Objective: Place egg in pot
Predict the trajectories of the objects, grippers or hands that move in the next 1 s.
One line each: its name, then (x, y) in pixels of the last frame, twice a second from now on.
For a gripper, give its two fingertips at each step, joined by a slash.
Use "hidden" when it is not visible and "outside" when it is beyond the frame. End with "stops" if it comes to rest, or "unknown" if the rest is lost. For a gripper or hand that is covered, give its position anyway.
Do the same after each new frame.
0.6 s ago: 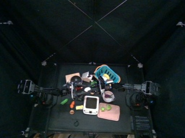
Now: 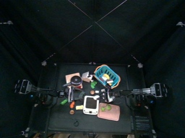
white slotted spatula: (99, 98) (113, 97) (114, 97)
right gripper: (100, 99)/(100, 97) (113, 97)/(114, 95) (114, 97)/(115, 95)

